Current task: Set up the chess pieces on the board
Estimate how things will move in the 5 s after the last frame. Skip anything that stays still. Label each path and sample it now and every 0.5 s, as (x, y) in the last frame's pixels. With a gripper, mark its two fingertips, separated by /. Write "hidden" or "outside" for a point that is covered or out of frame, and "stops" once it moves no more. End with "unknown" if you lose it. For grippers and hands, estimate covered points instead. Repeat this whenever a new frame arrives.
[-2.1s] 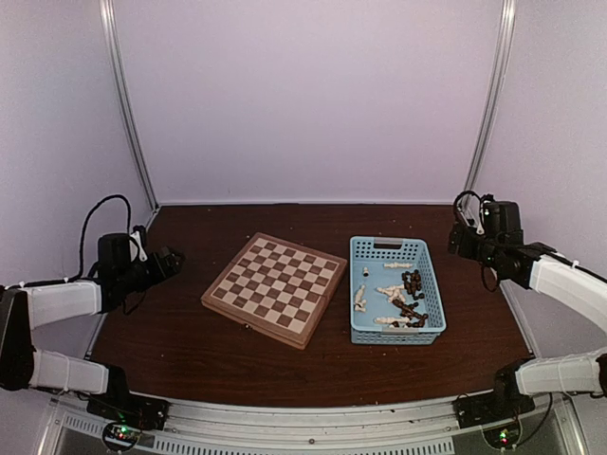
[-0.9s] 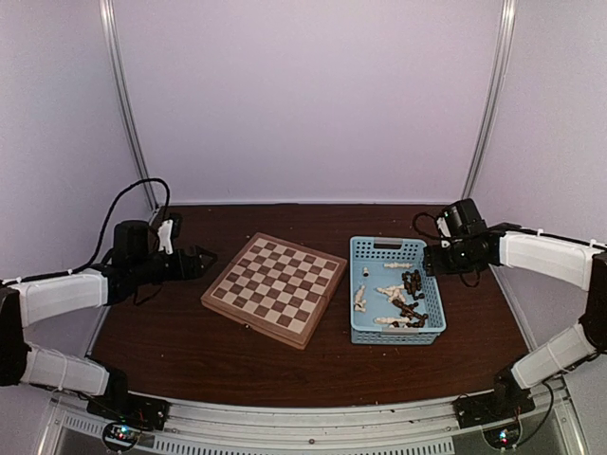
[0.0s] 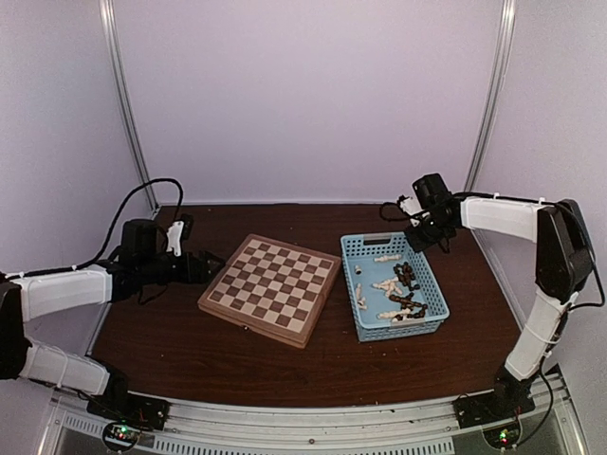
robot's left gripper: (201, 262)/(225, 263) (197, 260)/(222, 261) (192, 261)/(218, 257) (195, 260)/(219, 255) (195, 259)/(219, 254) (222, 261)/(241, 253) (276, 263)/(292, 254) (294, 272)/(303, 264) (299, 277)/(307, 270) (302, 276)/(305, 274) (298, 276)/(300, 275)
robot's right gripper: (411, 243)/(418, 239) (395, 227)/(408, 221) (364, 262)/(374, 260) (355, 266)/(365, 263) (358, 271)/(363, 269) (369, 269)/(374, 267) (331, 274)/(335, 270) (309, 276)/(312, 271) (304, 280)/(307, 275) (302, 281)/(304, 276) (297, 287)/(311, 265)

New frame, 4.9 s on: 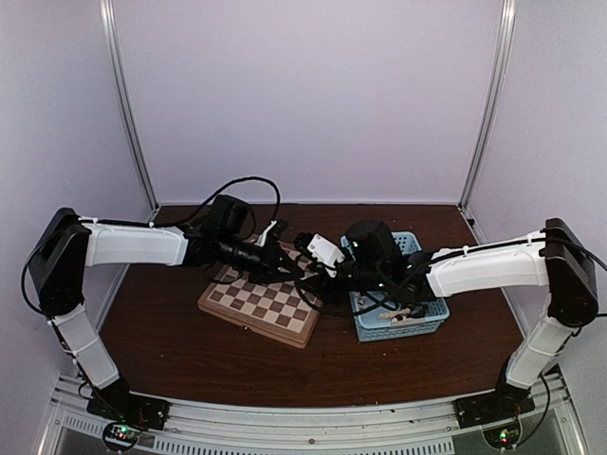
robot's left gripper: (301, 277)/(303, 276) (257, 277)/(260, 278) (222, 275)/(225, 276) (221, 279)/(224, 280) (220, 279)/(227, 281) (220, 281)/(226, 282) (220, 284)/(224, 285) (219, 285)/(223, 286) (214, 285)/(227, 289) (218, 258)/(233, 262) (231, 251)/(244, 254)
robot's right gripper: (298, 286)/(308, 269) (323, 257)/(344, 240) (344, 252)/(368, 238) (350, 253)/(374, 239) (350, 252)/(374, 239) (350, 252)/(375, 239) (350, 252)/(375, 239) (350, 252)/(375, 239) (356, 250)/(382, 239) (391, 245)/(414, 244) (378, 269)/(393, 263)

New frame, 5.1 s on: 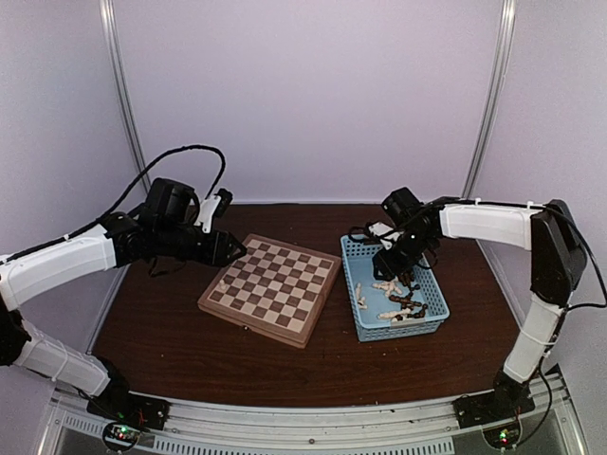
medium white chess piece: (380, 286) hidden hidden hidden (376, 259) (359, 248) (344, 248) hidden hidden hidden hidden
robot's left gripper: (233, 249)/(246, 252) (234, 247)/(247, 250) (233, 246)/(246, 249) (233, 245)/(245, 249) (236, 247)/(249, 250) (256, 252)/(266, 253) (248, 250)/(260, 251) (198, 255)/(209, 251) (195, 255)/(206, 251) (196, 256)/(206, 252) (198, 258)/(209, 255)
robot's right gripper: (375, 278)/(389, 269) (369, 284)/(377, 274) (372, 290)/(378, 282) (373, 279)/(376, 276) (373, 254)/(375, 253) (359, 232)/(360, 232) (321, 247)/(322, 246) (274, 286)/(276, 283) (267, 293)/(270, 290) (268, 293)/(271, 291) (267, 297)/(275, 290)

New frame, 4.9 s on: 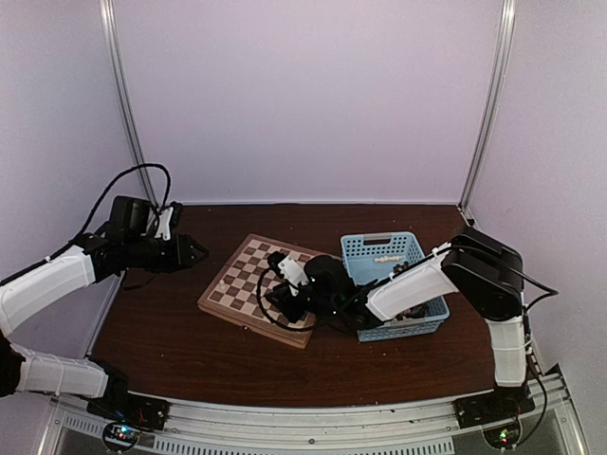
medium white chess piece: hidden (276, 298) (276, 298) (276, 298) (276, 298) (276, 298) (262, 299) (246, 300) (234, 300) stops
robot's left gripper: (198, 257)/(209, 254) (212, 270)/(224, 269) (247, 280)/(261, 284) (268, 285)/(284, 293) (267, 290)/(280, 297) (270, 291)/(277, 294) (246, 295)/(249, 297) (227, 290)/(230, 292) (232, 296)/(236, 297) stops
robot's right gripper: (267, 296)/(275, 290) (264, 278)/(283, 264) (316, 254)/(337, 245) (362, 256)/(385, 247) (370, 263)/(392, 253) (371, 257)/(394, 248) stops

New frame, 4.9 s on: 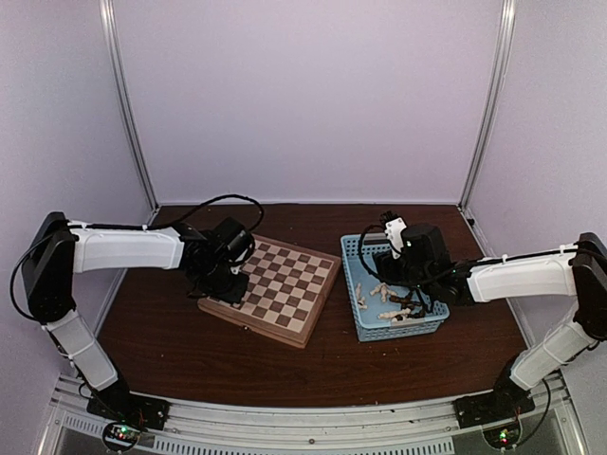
robot's left gripper: (232, 294)/(237, 296) (229, 294)/(242, 298) (224, 265)/(242, 270) (229, 253)/(245, 259) (229, 253)/(245, 259) (232, 257)/(247, 263) (235, 255)/(249, 263) (235, 259)/(249, 267) (235, 260)/(249, 268) (237, 263)/(251, 272) (245, 264)/(259, 271)
robot's right gripper: (374, 256)/(398, 247) (374, 257)/(398, 247) (378, 256)/(396, 249) (378, 252)/(397, 249) (390, 256)/(405, 260) (386, 252)/(395, 258) (392, 252)/(398, 260) (385, 250)/(393, 260) (383, 250)/(390, 258) (385, 255)/(390, 258) (379, 244)/(386, 246)

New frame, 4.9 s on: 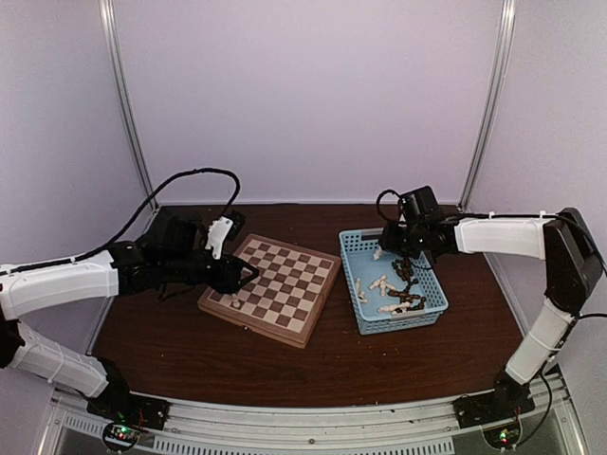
tall white chess piece: (380, 250) (364, 281) (362, 283) (365, 283) (374, 283) (358, 256) (333, 225) (312, 232) (307, 237) (291, 260) hidden
robot's left gripper: (243, 265)/(257, 273) (249, 263)/(263, 270) (249, 261)/(264, 268) (248, 262)/(262, 268) (247, 260)/(262, 267) (257, 259)/(272, 266) (291, 250)/(305, 259) (303, 240)/(317, 250) (311, 249)/(314, 250) (286, 276)/(289, 278) (257, 288)/(260, 292)
robot's right gripper: (380, 241)/(387, 244) (377, 251)/(387, 251) (362, 269)/(371, 270) (357, 277)/(366, 276) (366, 275)/(369, 275) (360, 233)/(363, 233) (334, 204)/(335, 204) (314, 210)/(315, 211) (309, 216)/(310, 216) (333, 224)/(335, 223) (343, 234)/(345, 234)

